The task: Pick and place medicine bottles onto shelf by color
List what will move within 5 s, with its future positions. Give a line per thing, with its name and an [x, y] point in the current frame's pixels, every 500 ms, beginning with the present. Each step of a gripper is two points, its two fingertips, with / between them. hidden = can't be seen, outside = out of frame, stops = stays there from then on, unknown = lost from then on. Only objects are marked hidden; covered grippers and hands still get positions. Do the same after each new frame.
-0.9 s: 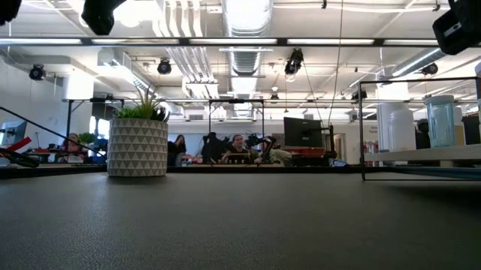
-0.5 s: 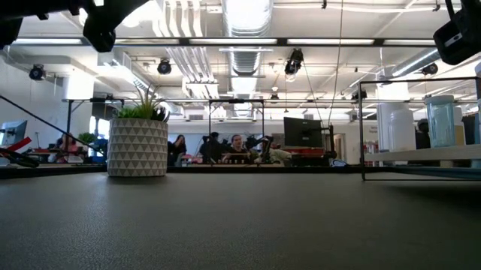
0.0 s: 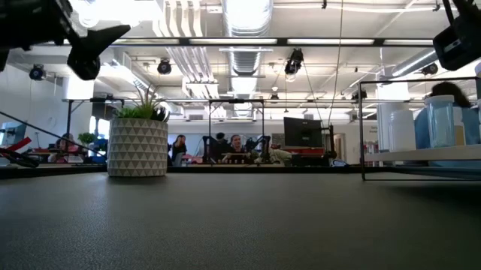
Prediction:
blue medicine bottle: [440, 122] [440, 122] [440, 122] [440, 122] [440, 122] [435, 124] [428, 127] stops
left gripper: [131, 27]/[107, 0] [126, 36]/[111, 8] [127, 38]/[115, 23] [121, 26]/[107, 6] [118, 25]/[111, 4] [114, 28]/[113, 9] [108, 32]/[113, 14] [111, 34]/[116, 18] stops
right gripper: outside [431, 19]/[470, 0] [431, 19]/[470, 0] [431, 18]/[470, 0] [402, 27]/[428, 0] [388, 38]/[403, 11] [378, 49]/[384, 25] stops

